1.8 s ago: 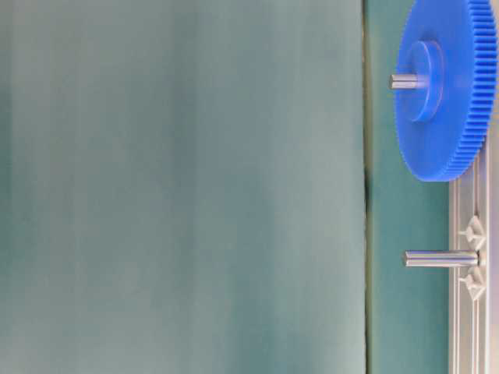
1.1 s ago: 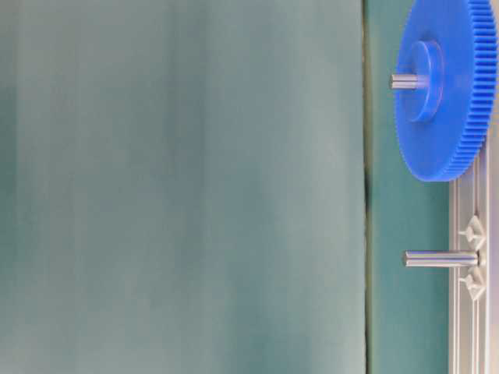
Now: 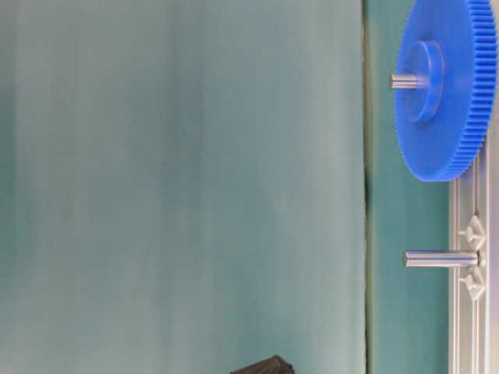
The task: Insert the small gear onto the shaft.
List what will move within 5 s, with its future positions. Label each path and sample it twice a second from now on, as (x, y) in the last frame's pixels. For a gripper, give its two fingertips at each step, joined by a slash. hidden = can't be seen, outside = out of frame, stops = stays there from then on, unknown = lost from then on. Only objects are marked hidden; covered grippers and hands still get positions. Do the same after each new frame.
black robot gripper: outside (351, 357)/(342, 345) (417, 331)/(410, 321) (483, 306)/(477, 297) outside outside outside outside outside outside outside

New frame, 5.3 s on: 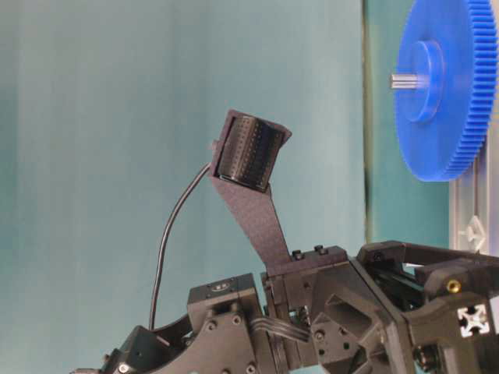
small blue gear: hidden hidden hidden hidden hidden hidden (461, 265) (398, 255) (386, 258) (393, 268) (400, 271)
black robot gripper: outside outside outside outside outside outside outside (392, 252)/(377, 247) (381, 254)/(368, 250) (390, 265)/(376, 260) (397, 268)/(382, 263)

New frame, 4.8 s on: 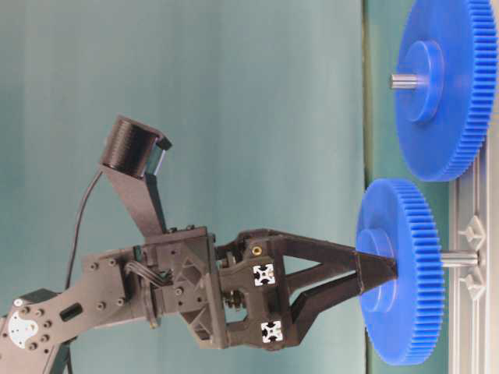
small blue gear: (400, 271) (400, 270) (404, 267) (404, 259) (405, 255) (405, 264) (405, 263) (405, 262) (412, 262) (442, 260) (442, 260)
black robot gripper: (397, 269)/(382, 263) (397, 267)/(382, 262) (401, 264)/(386, 259) (402, 254)/(387, 250) (409, 241)/(394, 239) (403, 263)/(388, 257) (403, 262)/(388, 256) (403, 261)/(388, 255) (400, 261)/(382, 254) (385, 261)/(356, 249) (380, 256)/(350, 244)

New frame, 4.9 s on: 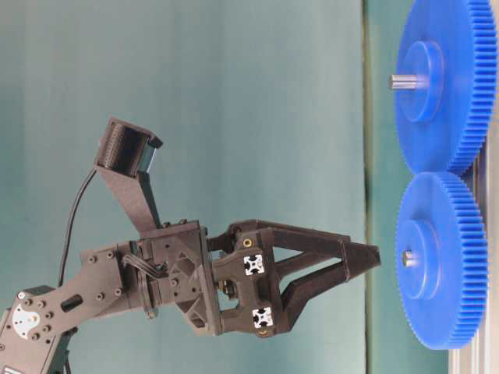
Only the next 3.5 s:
black robot gripper: (380, 256)/(350, 244) (379, 256)/(349, 244) (364, 254)/(337, 244) (319, 244)/(299, 236) (297, 244)/(282, 238) (290, 250)/(276, 244) (285, 248)/(273, 242) (283, 247)/(271, 241)

